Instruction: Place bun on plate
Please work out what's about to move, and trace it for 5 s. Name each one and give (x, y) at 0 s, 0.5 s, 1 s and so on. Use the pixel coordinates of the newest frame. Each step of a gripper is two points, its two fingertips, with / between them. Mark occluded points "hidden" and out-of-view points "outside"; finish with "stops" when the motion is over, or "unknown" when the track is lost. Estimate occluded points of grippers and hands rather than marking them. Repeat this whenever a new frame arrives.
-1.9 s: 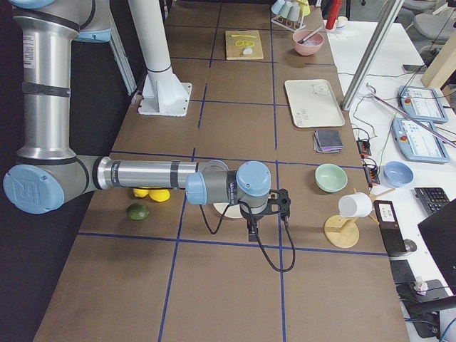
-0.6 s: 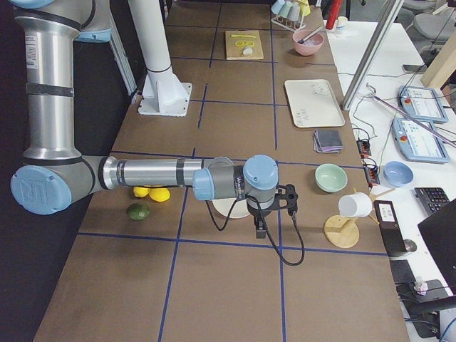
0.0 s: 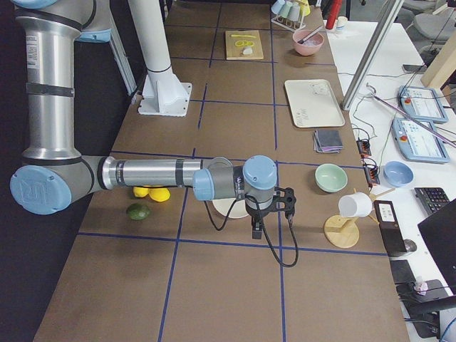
round cream plate: (235, 198) (235, 198) (235, 198) (235, 198) (235, 198) (235, 198) (235, 198) (238, 192) (245, 172) (253, 153) (256, 129)
robot's right gripper: (258, 209)/(257, 234) (255, 202)/(253, 225) (244, 201)/(242, 222) (238, 210)/(236, 230) (237, 208)/(235, 228) (236, 210)/(235, 226) (235, 211)/(234, 224) (233, 217)/(233, 219) (235, 207)/(235, 209) (245, 171)/(244, 172) (255, 138)/(255, 139)

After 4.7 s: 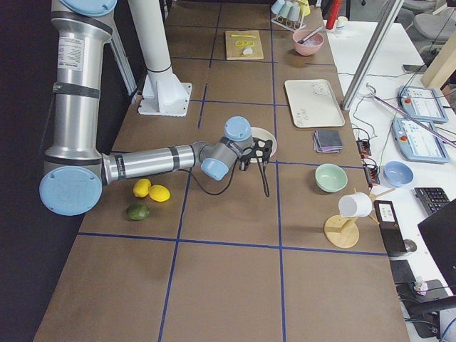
round cream plate: (256, 144) (256, 117) (254, 98) (250, 98) stops
robot's left gripper: outside outside outside outside outside outside outside (249, 4)/(249, 10) (245, 25)/(245, 31) (246, 42)/(247, 49) (247, 46)/(248, 53)
robot's right gripper: (251, 154)/(251, 154) (255, 125)/(254, 126) (246, 108)/(246, 109) (243, 108)/(243, 109) (242, 108)/(241, 109) (246, 103)/(242, 112) (256, 99)/(250, 113) (262, 106)/(260, 120) (263, 126)/(265, 141) (257, 154)/(261, 172) (251, 168)/(255, 189)

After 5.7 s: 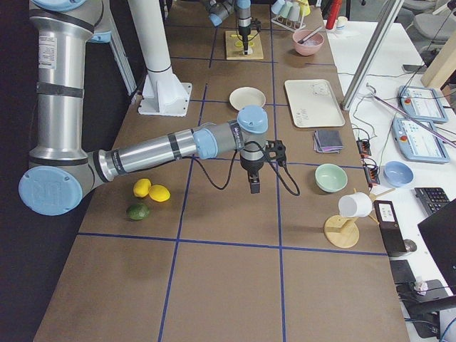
small white bun: (247, 51) (247, 51) (247, 50) (247, 53) (246, 63) (248, 80) (249, 95) (249, 98) stops
robot's left gripper: (245, 48)/(246, 55) (245, 50)/(246, 54) (246, 51)/(246, 53) (247, 50)/(247, 52) (241, 66)/(241, 68) (243, 86)/(244, 88) (247, 96)/(248, 98) (247, 99)/(247, 101) (247, 100)/(247, 104) (247, 95)/(247, 104) (249, 76)/(250, 85)
robot's right gripper: (250, 171)/(254, 192) (250, 173)/(254, 193) (251, 173)/(254, 194) (250, 175)/(253, 197) (243, 188)/(246, 211) (240, 202)/(243, 226) stops

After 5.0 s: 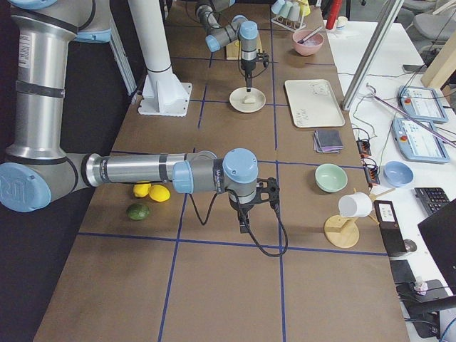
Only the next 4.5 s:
robot's left gripper: (249, 75)/(250, 85) (261, 45)/(260, 54) (269, 13)/(267, 20) outside/(261, 1) outside outside stops

